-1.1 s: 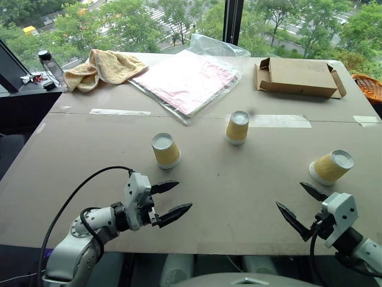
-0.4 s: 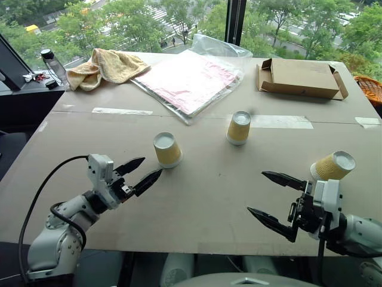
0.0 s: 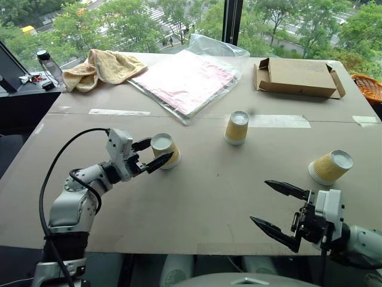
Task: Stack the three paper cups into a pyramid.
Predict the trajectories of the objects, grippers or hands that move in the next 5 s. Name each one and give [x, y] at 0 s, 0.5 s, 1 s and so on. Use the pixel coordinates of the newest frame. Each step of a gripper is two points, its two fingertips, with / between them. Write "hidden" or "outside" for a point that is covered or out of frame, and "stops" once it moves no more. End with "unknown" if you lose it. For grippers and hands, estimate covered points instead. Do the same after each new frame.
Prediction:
yellow paper cup: [167, 151] [190, 154] [215, 154] [215, 154] [215, 154] [215, 154] [213, 153] [211, 153] stops
yellow paper cup: [331, 167] [331, 167] [331, 167] [331, 167] [331, 168] [329, 167] [294, 164] [259, 161] [238, 159] stops
yellow paper cup: [237, 128] [237, 128] [237, 128] [237, 128] [237, 128] [237, 128] [237, 128] [237, 128] [237, 128] [236, 127] [238, 119]
left gripper: [155, 139]/[174, 152] [181, 140]/[195, 152] [208, 139]/[221, 155] [205, 134]/[213, 154] [214, 144]/[217, 172] [218, 153]/[220, 184] [201, 152]/[206, 180] [185, 151]/[193, 175] [175, 150]/[186, 171] [172, 151]/[183, 173] [168, 151]/[179, 174]
right gripper: [264, 181]/[249, 216] [271, 181]/[252, 214] [280, 185]/[257, 213] [346, 151]/[309, 163] [362, 154]/[327, 156] [352, 158]/[324, 157] [312, 148]/[287, 156] [273, 138]/[251, 154] [251, 117]/[231, 138] [246, 113]/[229, 130] [245, 103]/[229, 117]

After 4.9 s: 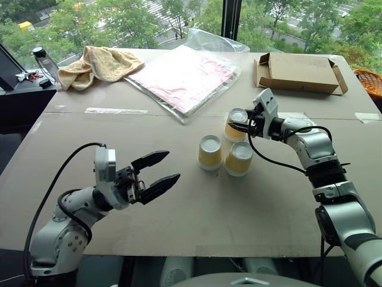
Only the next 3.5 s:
yellow paper cup: [236, 126] [242, 106] [230, 133] [229, 137] [228, 142] stops
left gripper: [169, 152]/[180, 175] [157, 152]/[167, 174] [137, 158]/[140, 184] [137, 158]/[140, 184] [138, 149]/[140, 173] [149, 141]/[151, 164] [160, 146]/[165, 167] [161, 157]/[170, 177]
right gripper: [242, 111]/[227, 123] [251, 87]/[232, 106] [237, 112]/[219, 134] [240, 112]/[222, 135] [259, 96]/[240, 124] [281, 112]/[263, 139] [297, 155]/[278, 177] [309, 179]/[290, 200]

